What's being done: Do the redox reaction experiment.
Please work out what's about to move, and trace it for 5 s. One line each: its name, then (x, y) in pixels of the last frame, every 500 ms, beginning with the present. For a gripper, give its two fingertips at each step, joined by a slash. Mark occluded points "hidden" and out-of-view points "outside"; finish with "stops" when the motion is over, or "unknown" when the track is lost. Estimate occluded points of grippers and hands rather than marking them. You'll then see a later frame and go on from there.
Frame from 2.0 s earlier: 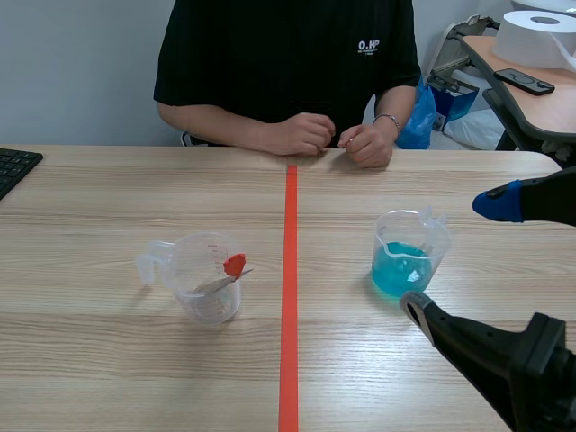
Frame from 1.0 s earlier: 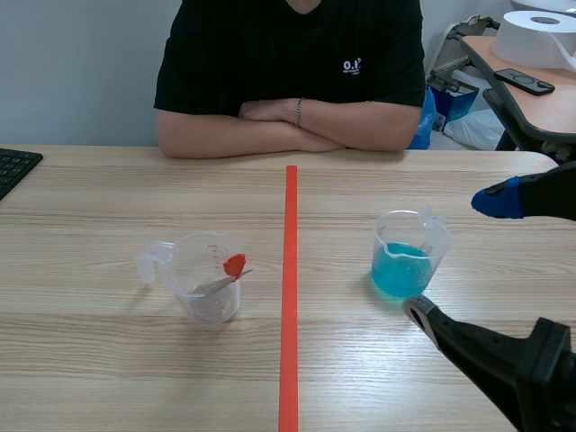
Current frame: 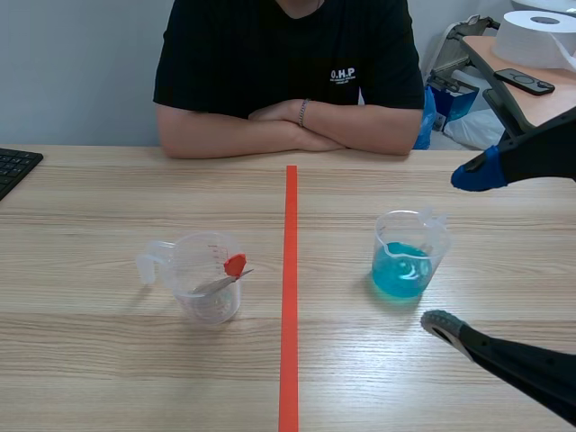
metal plate with red tab: (217, 283) (217, 283) (217, 283) (217, 283) (217, 283) (218, 281) (221, 276) (222, 260) (220, 234) (218, 208) (279, 167)
robot's right gripper: (434, 316)/(459, 186) (420, 316)/(445, 196) (385, 302)/(410, 182) (326, 299)/(354, 201) (240, 314)/(268, 219) (218, 269)/(241, 204) (226, 248)/(234, 223) (220, 224)/(221, 223) (205, 183)/(206, 181) (197, 130)/(198, 129) (241, 45)/(242, 44)

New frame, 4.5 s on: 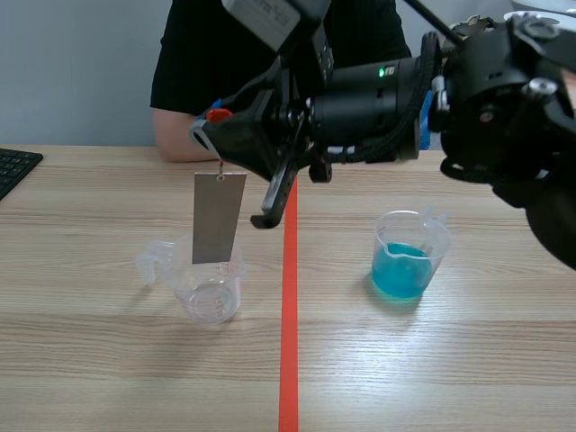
metal plate with red tab: (218, 208) (279, 167) (336, 143) (385, 145) (435, 146) (448, 148) stops
robot's left gripper: outside outside outside outside outside outside outside outside (59, 183)/(59, 183) (189, 167)/(189, 167) (301, 163)/(301, 163)
robot's right gripper: (197, 130)/(198, 129) (241, 45)/(242, 44) (363, 4)/(364, 3) (436, 13)/(437, 11) (455, 42)/(456, 41) (458, 47)/(458, 46) stops

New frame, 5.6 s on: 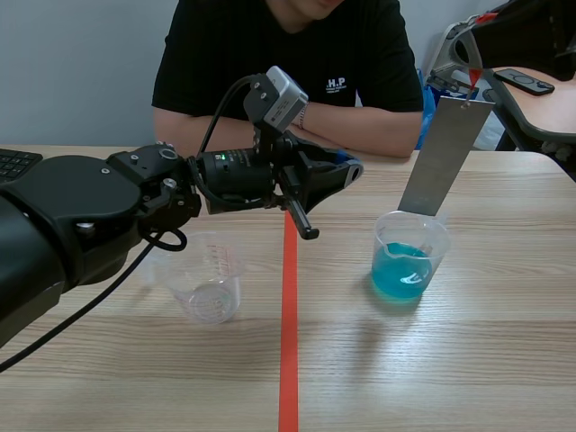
metal plate with red tab: (447, 149) (447, 149) (447, 149) (447, 149) (447, 149) (447, 149) (447, 149) (447, 149) (447, 149) (446, 155) (442, 171)
robot's left gripper: (358, 166)/(358, 166) (387, 162)/(387, 162) (388, 163)/(388, 163) (388, 163)/(388, 163) (388, 163)/(388, 163) (337, 164)/(337, 164) (162, 164)/(162, 164) (14, 243)/(14, 243) outside outside outside

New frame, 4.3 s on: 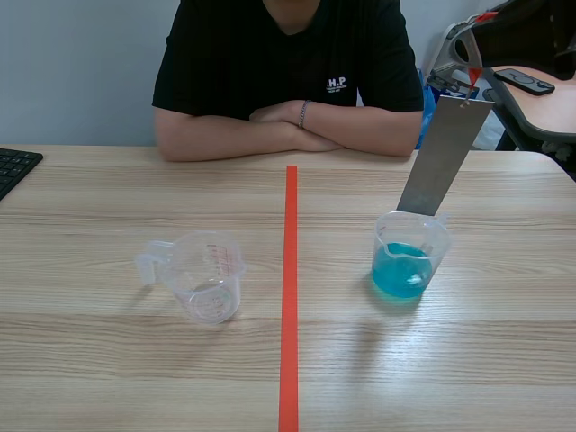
metal plate with red tab: (447, 149) (444, 165) (440, 181) (434, 201) (425, 228) (424, 230) (424, 230) (424, 228) (424, 216) (424, 204) (447, 173)
robot's right gripper: (457, 47)/(458, 46) (457, 46)/(458, 46) (454, 55)/(454, 54) (443, 116)/(444, 115) (437, 151)/(438, 150) (432, 154)/(432, 153) (432, 154)/(432, 154) (432, 154)/(432, 154) (431, 154)/(432, 153) (428, 126)/(428, 126) (457, 74)/(457, 73)

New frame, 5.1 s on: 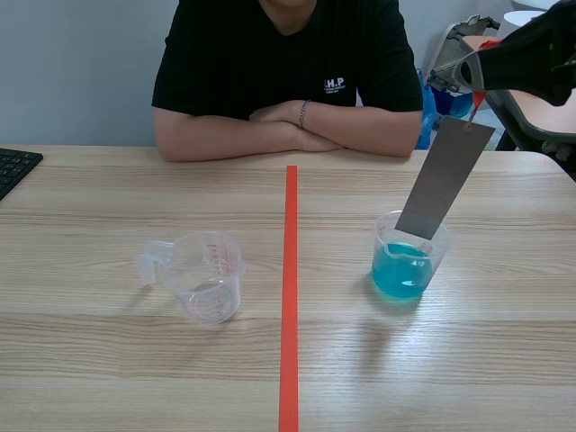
metal plate with red tab: (446, 170) (445, 161) (449, 152) (452, 145) stops
robot's left gripper: outside outside outside outside (6, 199)/(6, 199) (150, 157)/(150, 157) (262, 166)/(262, 166) (348, 193)/(348, 193) (363, 191)/(363, 191) (376, 186)/(376, 186) (386, 182)/(386, 182)
robot's right gripper: (462, 69)/(462, 68) (462, 53)/(462, 52) (469, 34)/(469, 34) stops

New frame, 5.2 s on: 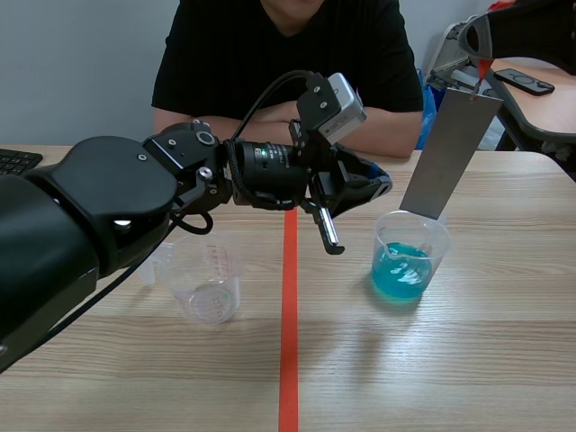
metal plate with red tab: (452, 145) (452, 145) (452, 145) (451, 146) (450, 147) (446, 158) (433, 197) (424, 222) (425, 230) stops
robot's left gripper: (386, 181)/(386, 181) (385, 180)/(385, 180) (284, 168)/(284, 168) outside outside outside outside stops
robot's right gripper: (468, 34)/(469, 33) (468, 34)/(469, 33) (468, 34)/(469, 33) (468, 34)/(469, 33) (468, 34)/(469, 33) (460, 53)/(460, 53) (440, 107)/(440, 107) (429, 143)/(430, 143) (429, 156)/(429, 156) stops

